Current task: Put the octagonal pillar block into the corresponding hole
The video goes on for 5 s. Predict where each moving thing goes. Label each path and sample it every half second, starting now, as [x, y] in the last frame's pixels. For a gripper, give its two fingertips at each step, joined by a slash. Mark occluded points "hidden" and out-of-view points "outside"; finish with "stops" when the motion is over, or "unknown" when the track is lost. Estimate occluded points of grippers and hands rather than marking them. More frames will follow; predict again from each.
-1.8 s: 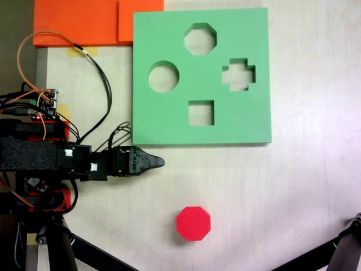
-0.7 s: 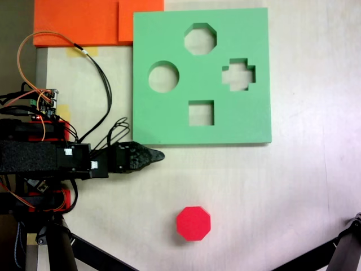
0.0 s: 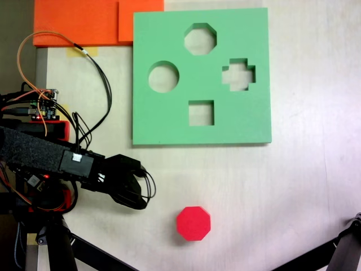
red octagonal block: [193, 224] [193, 224] [193, 224] [193, 224] [193, 224] [193, 222] [193, 221] [195, 207] [199, 166] [196, 97] [183, 59]
gripper: [159, 198]/[141, 177] [176, 223]/[149, 184] [206, 240]/[166, 188] [214, 244]/[175, 194] [216, 244]/[180, 196] [204, 233]/[179, 199] [204, 232]/[179, 198] [205, 224]/[181, 193] [215, 179]/[182, 153] [216, 92]/[177, 79] [204, 57]/[165, 49]

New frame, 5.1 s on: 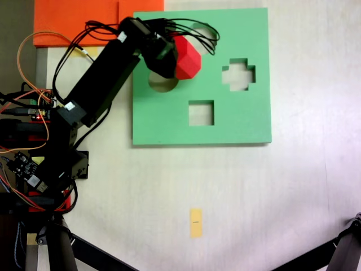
red octagonal block: [180, 57] [183, 55] [196, 38] [197, 35] [198, 34] stops
gripper: [203, 56]/[164, 49] [207, 55]/[170, 46] [218, 38]/[181, 30] [218, 33]/[180, 26] [218, 31]/[180, 26] [219, 30]/[182, 26] [221, 33]/[185, 28] [231, 36]/[196, 30] [239, 28]/[185, 21] [239, 90]/[202, 89] [209, 166]/[189, 164]

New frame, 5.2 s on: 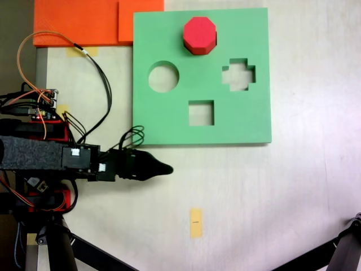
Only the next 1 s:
gripper: [178, 164]/[157, 162] [165, 161]/[143, 160] [165, 161]/[143, 160]

